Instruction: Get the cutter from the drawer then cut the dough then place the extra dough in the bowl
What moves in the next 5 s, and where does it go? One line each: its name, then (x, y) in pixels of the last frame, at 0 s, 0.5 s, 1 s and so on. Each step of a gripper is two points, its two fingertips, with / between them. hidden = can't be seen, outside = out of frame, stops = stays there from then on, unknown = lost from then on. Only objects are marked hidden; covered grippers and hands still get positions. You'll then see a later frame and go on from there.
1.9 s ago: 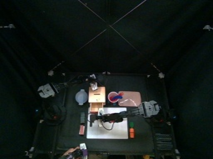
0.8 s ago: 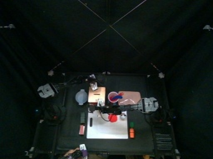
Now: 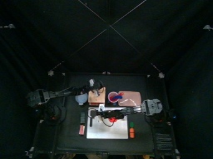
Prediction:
round metal cutter: (123, 117) (123, 117) (123, 117) (123, 117) (123, 117) (123, 116) (122, 116) (117, 115) (113, 116) stops
left gripper: (99, 95)/(98, 96) (99, 100)/(99, 101) (103, 106)/(103, 108) (104, 109)/(104, 110) (104, 109)/(104, 110) (104, 109)/(104, 110) (104, 109)/(104, 109) (104, 108)/(104, 109) stops
right gripper: (97, 110)/(97, 115) (104, 111)/(103, 115) (113, 112)/(112, 116) (119, 112)/(118, 117) (122, 114)/(121, 118) (122, 115)/(122, 118) (121, 115)/(121, 116) (117, 114)/(117, 116) (113, 115)/(113, 116) stops

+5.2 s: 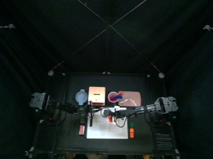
left gripper: (102, 108)/(102, 109) (102, 108)/(102, 109) (104, 108)/(104, 111) (107, 109)/(107, 114) (108, 111)/(108, 116) (110, 113)/(109, 118) (111, 114)/(110, 119) (111, 114)/(111, 119) (111, 114)/(111, 120) (111, 115)/(111, 119) (111, 115)/(111, 118)
right gripper: (113, 116)/(112, 118) (113, 113)/(112, 118) (114, 112)/(114, 117) (116, 111)/(116, 116) (116, 112)/(116, 117) (115, 113)/(115, 119) (115, 113)/(115, 120) (116, 114)/(115, 120) (116, 114)/(116, 120) (116, 115)/(115, 119) (115, 116)/(115, 118)

